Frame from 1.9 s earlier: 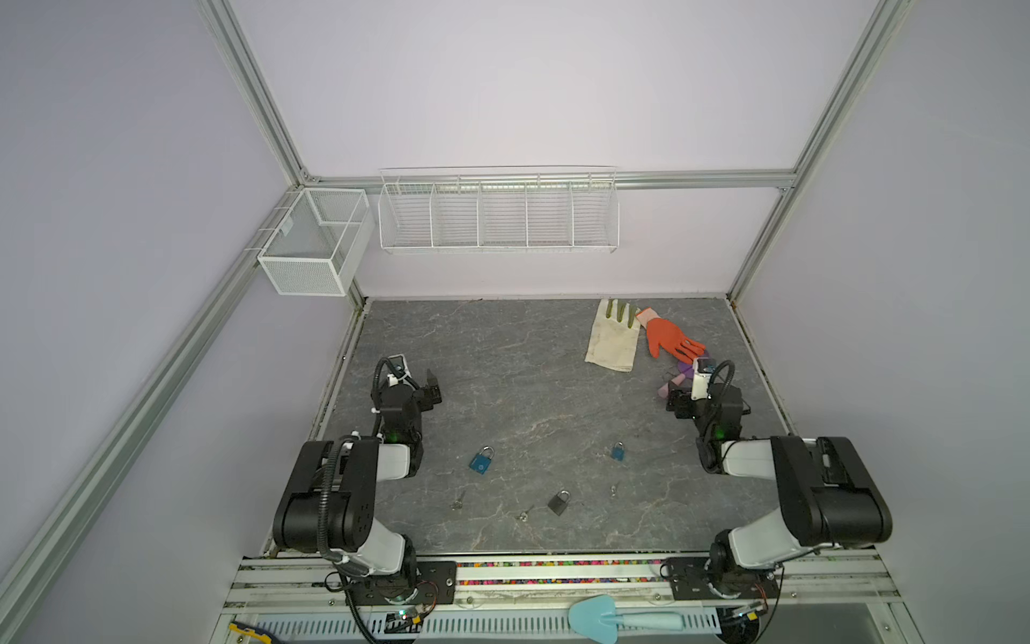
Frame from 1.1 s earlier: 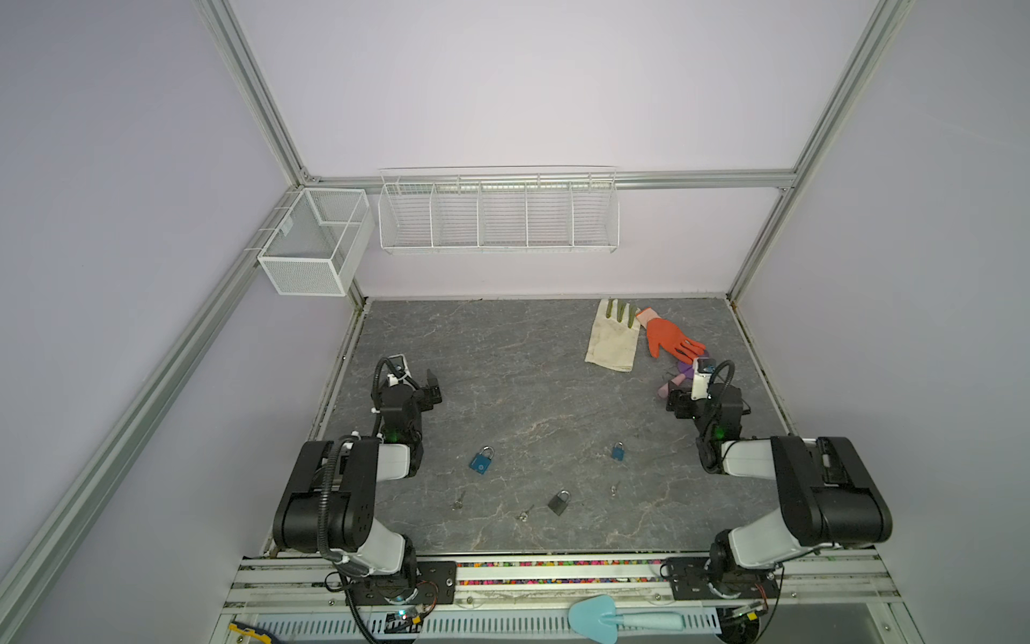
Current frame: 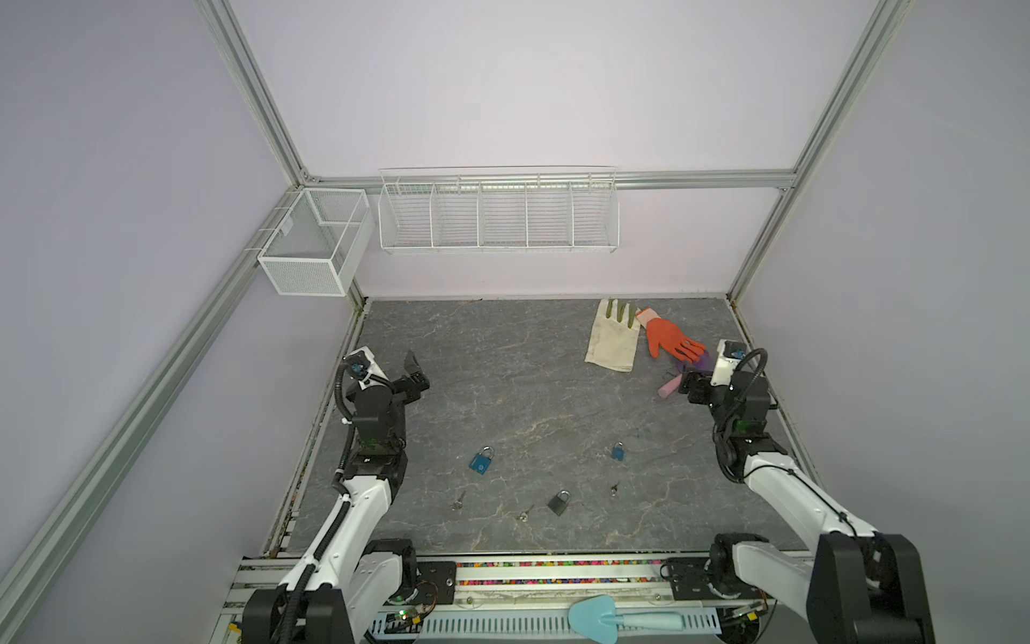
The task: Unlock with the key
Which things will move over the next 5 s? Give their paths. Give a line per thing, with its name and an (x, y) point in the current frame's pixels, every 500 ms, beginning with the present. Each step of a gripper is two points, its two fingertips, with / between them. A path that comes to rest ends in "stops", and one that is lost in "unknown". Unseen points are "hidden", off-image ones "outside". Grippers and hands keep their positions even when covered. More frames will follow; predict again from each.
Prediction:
robot's left gripper: (369, 372)/(411, 355) (398, 392)/(432, 372) (432, 417)/(466, 402) (451, 445)/(486, 431) (436, 457)/(473, 442) (432, 460)/(469, 442) (432, 459)/(468, 442) (431, 459)/(467, 441) (431, 459)/(466, 440) (430, 459)/(466, 440) (439, 461)/(472, 442)
robot's right gripper: (684, 362)/(721, 366) (683, 382)/(716, 399) (608, 413)/(646, 418) (537, 467)/(579, 472) (507, 508)/(537, 518) (509, 515)/(530, 523) (513, 516)/(527, 522) (522, 519)/(531, 522) (521, 519)/(530, 522) (527, 518)/(529, 519) (529, 502)/(530, 502)

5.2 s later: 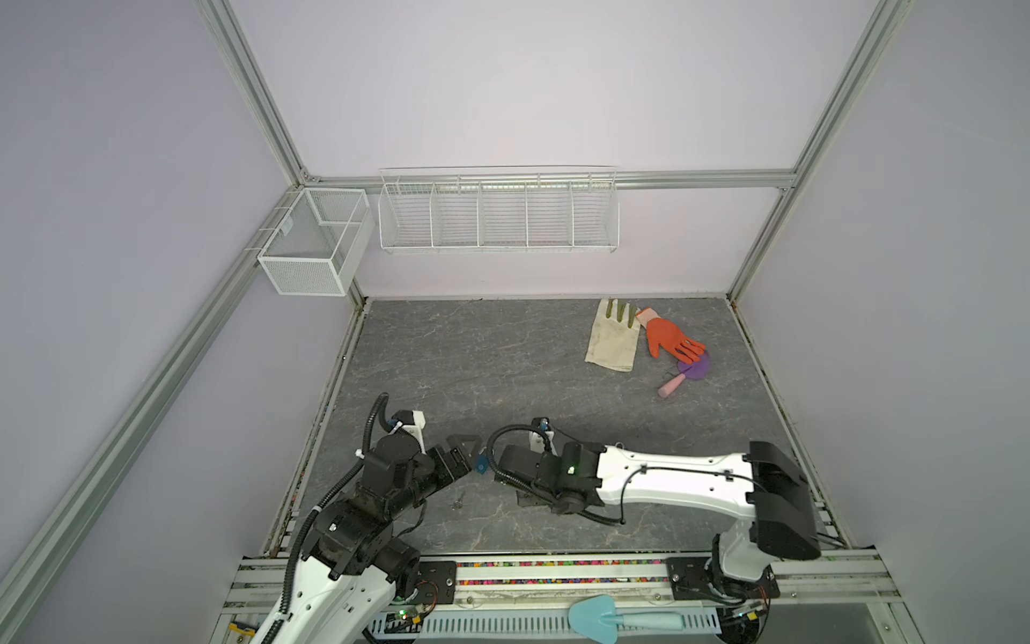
small silver key: hidden hidden hidden hidden (538, 388) (541, 386) (541, 386) (541, 382) (539, 373) (546, 370) (546, 368)
robot's left gripper: (449, 459)/(479, 440) (496, 436)/(511, 412) (533, 419)/(542, 391) (545, 399)/(544, 369) (543, 386)/(541, 367) (541, 379)/(540, 372) (540, 376)/(540, 375) (538, 366)/(539, 365) (540, 355)/(540, 354) (549, 352)/(550, 351) (552, 351)/(552, 351)
robot's right gripper: (533, 483)/(534, 483) (559, 432)/(560, 431) (556, 403)/(557, 403) (542, 392)/(543, 391) (542, 393)/(543, 392) (542, 393)/(543, 392) (543, 396)/(544, 395) (548, 406)/(563, 393) (560, 399)/(574, 390) (547, 393)/(552, 386) (542, 381)/(544, 377)

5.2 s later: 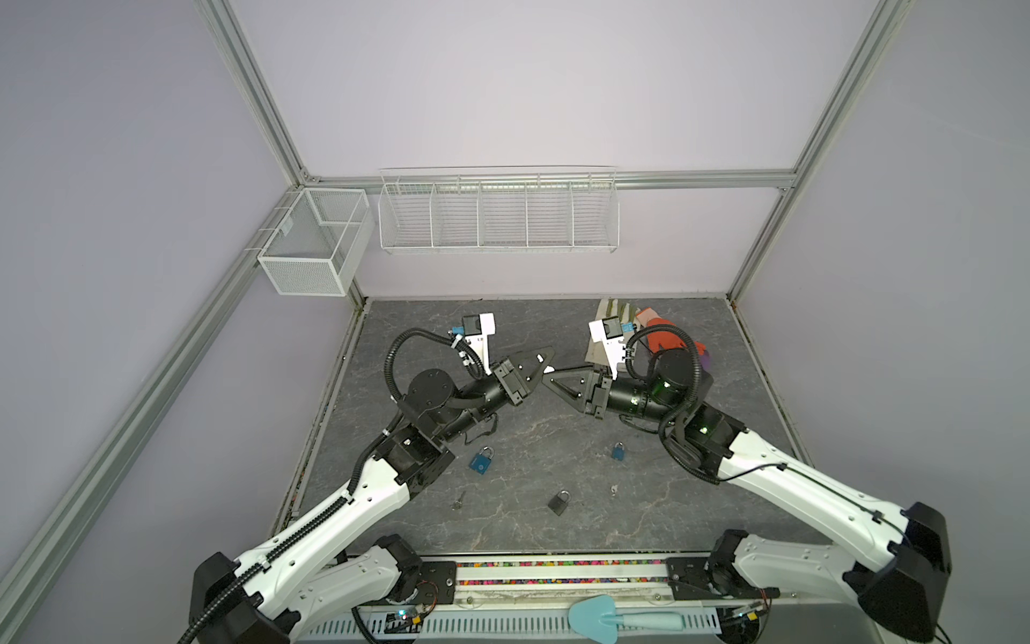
small silver key: (546, 367) (544, 366) (548, 367) (561, 370) (577, 381) (601, 424) (612, 449) (619, 452) stops
robot's left gripper: (552, 351)/(552, 351) (552, 350)/(552, 350) (550, 349)/(551, 349) (542, 347)/(550, 347) (514, 366)/(528, 364) (527, 436)/(546, 437) (538, 486)/(561, 492) (547, 492)/(572, 505) (551, 496)/(573, 509) stops
robot's right gripper: (542, 379)/(544, 376) (544, 374)/(545, 373) (543, 372)/(543, 371) (548, 372)/(548, 372) (580, 388)/(581, 388) (600, 428)/(601, 427) (614, 451)/(616, 451) (622, 457)/(623, 456) stops

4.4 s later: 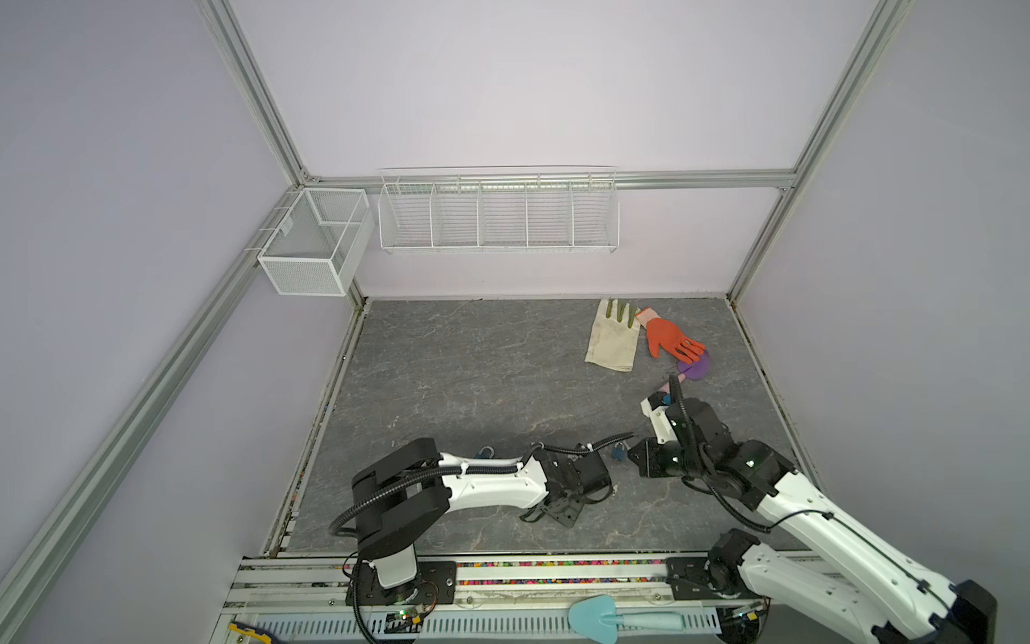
small silver key: (626, 451) (626, 451) (626, 451) (621, 448) (589, 439) (556, 430) (545, 429) (541, 426) stops
robot's left gripper: (551, 499)/(568, 511) (555, 497)/(570, 507) (554, 497)/(565, 505) (540, 471)/(553, 472) (518, 434)/(527, 426) (527, 420)/(532, 409) stops
robot's right gripper: (629, 454)/(631, 454) (629, 455)/(631, 455) (629, 455)/(631, 455) (627, 452)/(629, 451) (587, 454)/(589, 453) (558, 438)/(560, 438) (548, 437)/(550, 436) (546, 434)/(548, 433) stops

